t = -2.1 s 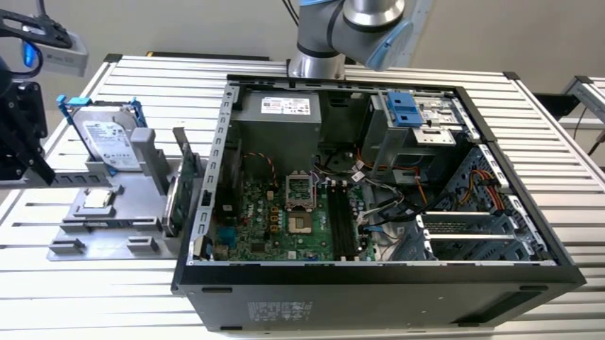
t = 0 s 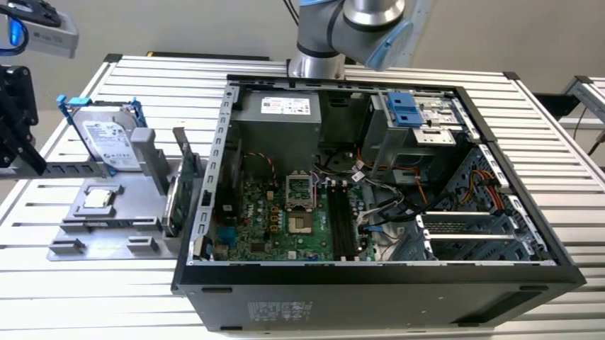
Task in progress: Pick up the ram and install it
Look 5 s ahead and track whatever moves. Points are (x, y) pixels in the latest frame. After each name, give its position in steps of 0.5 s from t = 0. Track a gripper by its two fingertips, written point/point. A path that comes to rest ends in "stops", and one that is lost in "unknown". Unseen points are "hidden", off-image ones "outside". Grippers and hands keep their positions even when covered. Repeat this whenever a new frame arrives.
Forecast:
RAM stick: (35, 171) (31, 168) (29, 166) (26, 163) (23, 161) (21, 157) (19, 155) (21, 155) (23, 155) (26, 155) (29, 155)
gripper: (34, 169)/(34, 169) (32, 167)/(32, 167) (29, 164)/(29, 164) (27, 162)/(27, 162) (25, 159)/(25, 159) (22, 156)/(22, 156) (20, 153)/(20, 153) (20, 153)/(20, 153) (24, 153)/(24, 153) (26, 153)/(26, 153) (29, 153)/(29, 153)

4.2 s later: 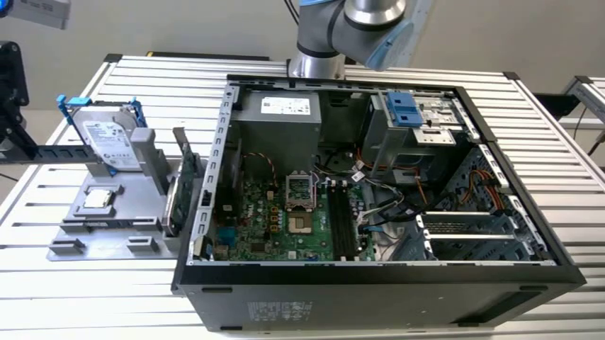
RAM stick: (24, 155) (27, 155) (31, 155) (34, 155) (38, 155) (43, 155) (49, 155) (54, 155) (61, 155) (68, 155) (74, 155)
gripper: (25, 153)/(25, 153) (27, 153)/(27, 153) (31, 153)/(31, 153) (35, 153)/(35, 153) (39, 153)/(39, 153) (43, 154)/(43, 154) (48, 154)/(48, 154) (55, 154)/(55, 154) (60, 154)/(60, 154) (66, 154)/(66, 154) (73, 154)/(73, 154)

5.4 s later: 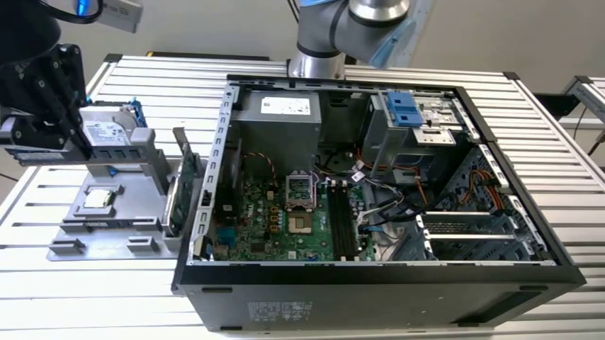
RAM stick: (78, 156) (85, 156) (91, 156) (97, 156) (102, 156) (106, 156) (111, 156) (115, 156) (119, 156) (123, 156) (128, 156)
gripper: (79, 154)/(79, 154) (86, 154)/(86, 154) (93, 154)/(93, 154) (98, 154)/(98, 154) (104, 154)/(104, 154) (108, 154)/(108, 154) (113, 154)/(113, 154) (117, 154)/(117, 154) (120, 154)/(120, 154) (124, 154)/(124, 154) (127, 154)/(127, 154)

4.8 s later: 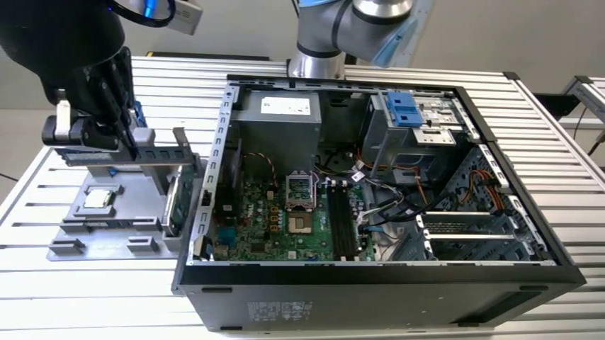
RAM stick: (126, 156) (131, 156) (136, 156) (141, 157) (146, 157) (153, 157) (159, 157) (165, 157) (171, 157) (177, 157) (183, 157)
gripper: (126, 154)/(126, 154) (129, 154)/(129, 154) (134, 154)/(134, 154) (140, 155)/(140, 155) (147, 155)/(147, 155) (154, 155)/(154, 155) (161, 155)/(161, 155) (168, 155)/(168, 155) (173, 155)/(173, 155) (179, 155)/(179, 155) (185, 155)/(185, 155)

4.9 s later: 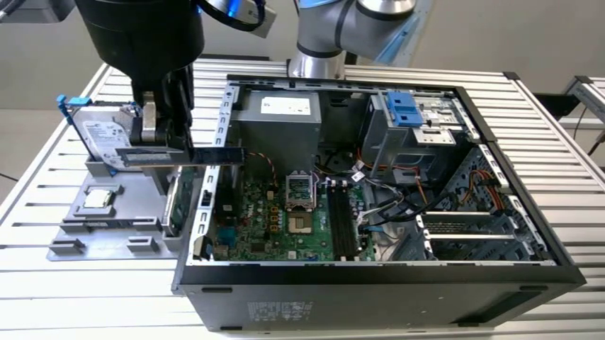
RAM stick: (181, 157) (188, 157) (195, 157) (202, 157) (210, 157) (217, 157) (224, 157) (231, 157) (237, 157) (243, 157) (249, 157)
gripper: (184, 155)/(184, 155) (189, 155)/(189, 155) (197, 155)/(197, 155) (204, 155)/(204, 155) (211, 155)/(211, 155) (218, 155)/(218, 155) (226, 155)/(226, 155) (232, 156)/(232, 156) (238, 156)/(238, 156) (244, 156)/(244, 156) (250, 156)/(250, 156)

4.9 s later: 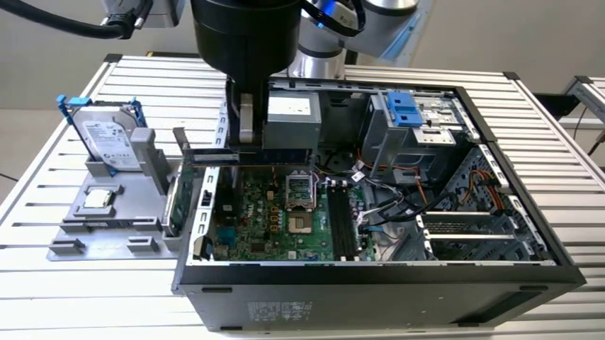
RAM stick: (248, 157) (253, 157) (258, 157) (263, 157) (267, 157) (273, 157) (280, 157) (285, 157) (290, 157) (295, 157) (300, 157)
gripper: (249, 156)/(249, 156) (255, 156)/(255, 156) (260, 156)/(260, 156) (265, 156)/(265, 156) (269, 156)/(269, 156) (275, 156)/(275, 156) (281, 156)/(281, 156) (286, 156)/(286, 156) (292, 156)/(292, 156) (297, 156)/(297, 156) (302, 156)/(302, 156)

